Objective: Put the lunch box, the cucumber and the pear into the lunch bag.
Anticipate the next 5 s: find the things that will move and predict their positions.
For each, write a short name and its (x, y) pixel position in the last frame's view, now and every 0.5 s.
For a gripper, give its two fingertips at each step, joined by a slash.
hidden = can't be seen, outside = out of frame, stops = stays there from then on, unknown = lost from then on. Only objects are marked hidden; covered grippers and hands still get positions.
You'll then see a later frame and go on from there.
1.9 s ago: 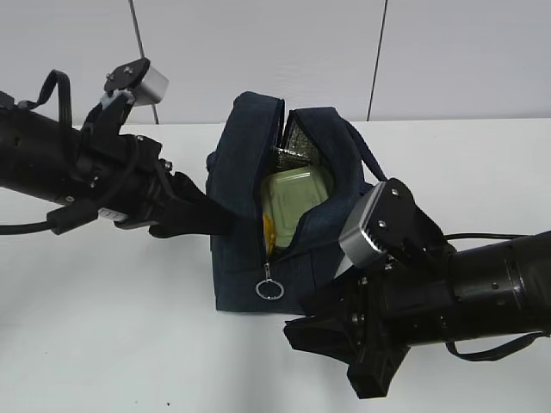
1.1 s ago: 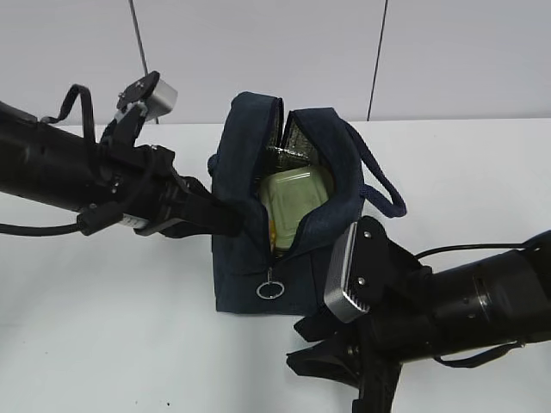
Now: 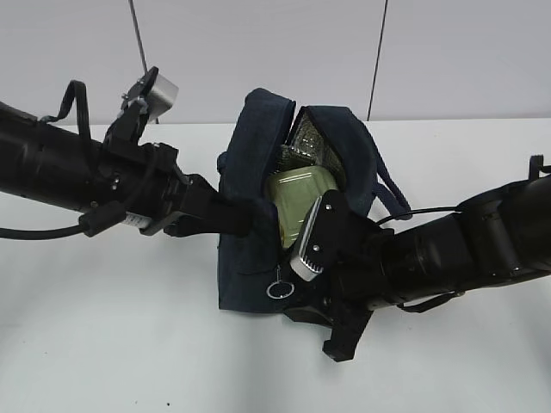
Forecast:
robot's right gripper: (288, 314)/(295, 290) (284, 315)/(290, 290) (280, 315)/(285, 297) (275, 314)/(279, 299) (278, 307)/(281, 297) (280, 303)/(283, 293) (283, 304)/(287, 294) (283, 294)/(287, 284) (288, 288)/(288, 288) (288, 287)/(288, 286) (293, 243)/(293, 242)

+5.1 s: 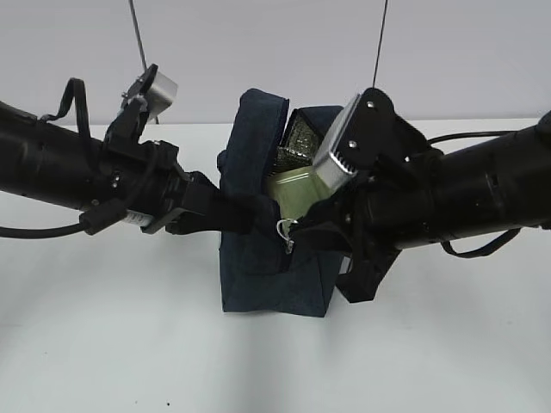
dark blue lunch bag: (289, 203) (289, 205) (288, 206) (289, 208) (288, 214) (288, 219) (288, 221) (289, 224) stops
robot's left gripper: (251, 224)/(252, 224) (252, 226)/(256, 226) (247, 226)/(262, 227) (271, 247)/(272, 248) (273, 257)/(274, 257) (264, 278)/(265, 278) (260, 286)/(261, 286) (257, 294)/(257, 294) (252, 300)/(253, 300) (213, 237)/(230, 238) (225, 124)/(246, 113)
robot's right gripper: (295, 236)/(295, 236) (292, 206)/(292, 206) (286, 174)/(286, 174) (283, 144)/(283, 144) (284, 104)/(284, 104) (284, 91)/(284, 91) (292, 73)/(292, 73) (289, 75)/(289, 75) (294, 83)/(295, 83) stops

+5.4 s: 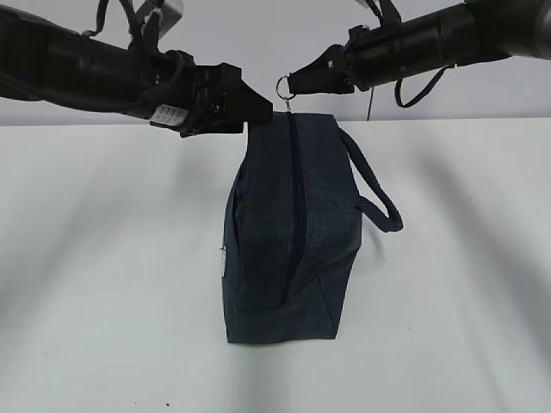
dark blue lunch bag: (292, 226) (293, 226) (291, 223) (286, 217) (277, 213) (269, 210) stops
robot's left gripper: (251, 125)/(271, 115) (267, 131)/(268, 130) (274, 123)/(275, 123) (273, 114)/(274, 114) (260, 101)/(263, 101) (238, 97)/(255, 94) (173, 62)/(192, 60) (59, 49)/(84, 48) outside outside outside
robot's right gripper: (296, 85)/(296, 85) (300, 92)/(300, 92) (310, 116)/(310, 116) (316, 126)/(316, 126) (330, 101)/(342, 98) (359, 86)/(373, 83) (424, 40)/(447, 38) outside outside stops

